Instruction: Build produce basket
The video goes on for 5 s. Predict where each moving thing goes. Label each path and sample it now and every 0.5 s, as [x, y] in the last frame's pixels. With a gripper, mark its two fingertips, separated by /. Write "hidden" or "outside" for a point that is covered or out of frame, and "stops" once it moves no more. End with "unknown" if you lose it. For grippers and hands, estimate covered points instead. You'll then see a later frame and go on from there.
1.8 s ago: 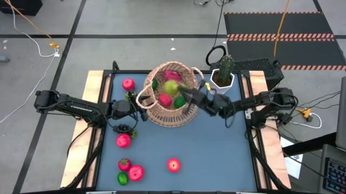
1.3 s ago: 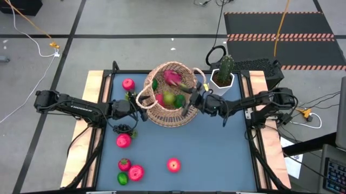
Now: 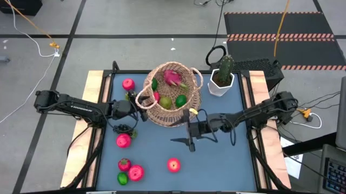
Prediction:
red apple: [174, 165] [174, 165] [174, 165] [174, 165] [174, 165] [174, 165] [173, 165] [169, 165] [169, 165] [170, 165] [174, 155]
robot's right gripper: [169, 137]/[168, 124] [166, 162]/[161, 149] [174, 166]/[169, 155] [172, 166]/[167, 154] [181, 170]/[175, 159] [180, 167]/[172, 157] [177, 171]/[170, 161] [174, 171]/[167, 162] [172, 167]/[165, 157] [175, 164]/[169, 156] [180, 160]/[175, 151]

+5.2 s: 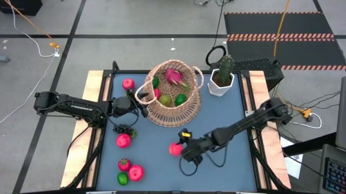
red apple: [176, 149] [187, 139] [199, 134] [209, 143] [210, 146] [208, 138] [205, 136] [201, 128] [189, 126] [188, 133] [181, 132]
robot's right gripper: [180, 152]/[175, 144] [167, 127]/[166, 122] [172, 123]/[172, 117] [199, 129]/[202, 120] [210, 150]/[211, 141] [211, 149]/[211, 137] [206, 142]/[208, 132] [203, 135]/[207, 125] [199, 131]/[200, 124] [188, 139]/[187, 124] [183, 142]/[181, 128]

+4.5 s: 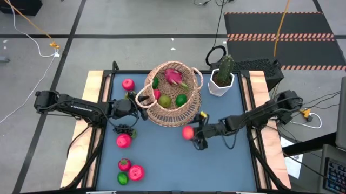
green pear: [164, 101] [164, 101] [164, 101] [164, 101] [164, 101] [164, 101] [162, 100] [161, 98] [161, 99] [162, 100] [162, 108]
red apple: [188, 133] [181, 132] [174, 132] [170, 132] [171, 133] [173, 130] [177, 114] [181, 97] [182, 94] [182, 94] [179, 97]
pink dragon fruit: [175, 77] [175, 77] [175, 77] [175, 77] [175, 77] [175, 77] [174, 77] [174, 76] [173, 76] [173, 76] [165, 83]
dark green lime: [181, 100] [181, 100] [181, 100] [181, 100] [181, 100] [180, 100] [177, 102] [173, 103] [172, 103] [172, 104] [174, 109]
dark green lime: [155, 82] [155, 82] [155, 82] [155, 82] [155, 82] [155, 82] [155, 81] [155, 80] [154, 80] [154, 81] [149, 93]
pinkish red fruit: [155, 95] [155, 95] [155, 95] [155, 95] [155, 95] [155, 94] [154, 93] [154, 91] [154, 91] [154, 92] [152, 103]
robot's left gripper: [149, 97]/[153, 102] [149, 98]/[153, 103] [149, 98]/[153, 103] [149, 97]/[153, 102] [149, 97]/[153, 103] [149, 97]/[153, 102] [149, 96]/[153, 101] [147, 95]/[151, 99] [146, 100]/[148, 107] [145, 103]/[147, 111] [145, 116]/[143, 125]
robot's right gripper: [188, 139]/[187, 124] [183, 142]/[181, 128] [173, 141]/[173, 127] [164, 139]/[164, 126] [166, 139]/[167, 129] [167, 127]/[170, 115] [169, 91]/[179, 78] [168, 107]/[175, 93] [166, 121]/[169, 104] [161, 120]/[165, 104] [149, 134]/[152, 118]

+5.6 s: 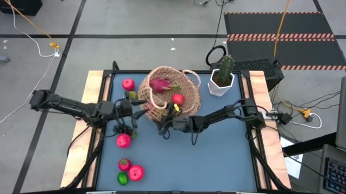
red apple: [177, 100] [180, 89] [177, 88] stops
red pomegranate: [136, 172] [136, 172] [136, 172] [136, 172] [136, 172] [136, 172] [136, 172] [135, 169] [134, 168] [137, 169] [144, 160]
red tomato: [124, 164] [124, 164] [124, 164] [124, 164] [124, 164] [124, 164] [124, 164] [122, 161] [118, 160] [122, 157] [118, 158]
red pomegranate: [123, 140] [123, 140] [123, 140] [123, 140] [123, 140] [123, 140] [123, 140] [122, 140] [122, 140] [118, 140] [116, 140]
robot's left gripper: [148, 101]/[150, 108] [146, 105]/[149, 112] [145, 108]/[147, 114] [143, 120]/[144, 126] [140, 132]/[139, 139] [136, 145]/[132, 152] [131, 157]/[127, 163] [134, 157]/[132, 163] [135, 156]/[133, 162] stops
robot's right gripper: [152, 118]/[157, 105] [153, 112]/[160, 99] [152, 119]/[157, 103] [148, 117]/[153, 102] [145, 156]/[146, 139] [136, 169]/[135, 152] [134, 187]/[133, 169] [134, 175]/[135, 159] [134, 172]/[135, 158] [136, 177]/[135, 163] [142, 167]/[143, 153]

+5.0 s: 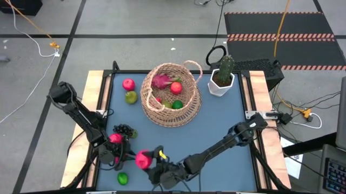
red pomegranate: [144, 160] [157, 136] [167, 119] [177, 105] [183, 98] [184, 95] stops
robot's left gripper: [136, 156]/[135, 160] [141, 147]/[141, 150] [145, 138]/[146, 142] [147, 130]/[148, 133] [147, 131]/[148, 134] [149, 133]/[151, 136] [150, 133]/[151, 136] [150, 134]/[151, 137] [150, 146]/[150, 150] [149, 148]/[148, 152] [148, 157]/[147, 161]
robot's right gripper: [142, 167]/[143, 153] [148, 149]/[151, 135] [174, 110]/[185, 97] [175, 97]/[185, 86] [176, 95]/[186, 84] [171, 121]/[174, 105] [178, 149]/[176, 131] [186, 175]/[180, 157] [175, 164]/[175, 148] [172, 161]/[171, 145] [170, 151]/[174, 136]

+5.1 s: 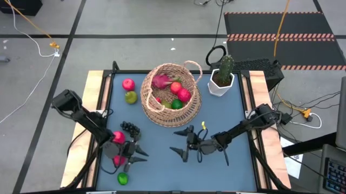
robot's left gripper: [148, 157]/[147, 161] [147, 151]/[147, 155] [147, 141]/[148, 145] [150, 138]/[150, 142] [141, 140]/[142, 144] [133, 142]/[134, 146] [134, 145]/[136, 151] [133, 148]/[134, 155] [131, 136]/[134, 143] [134, 127]/[137, 133] [130, 117]/[133, 124]
robot's right gripper: [170, 148]/[173, 134] [156, 163]/[158, 148] [147, 166]/[149, 149] [149, 165]/[151, 149] [147, 168]/[148, 152] [143, 160]/[143, 144] [140, 155]/[140, 140] [139, 156]/[138, 140] [138, 148]/[139, 133] [142, 158]/[143, 143] [129, 154]/[133, 139]

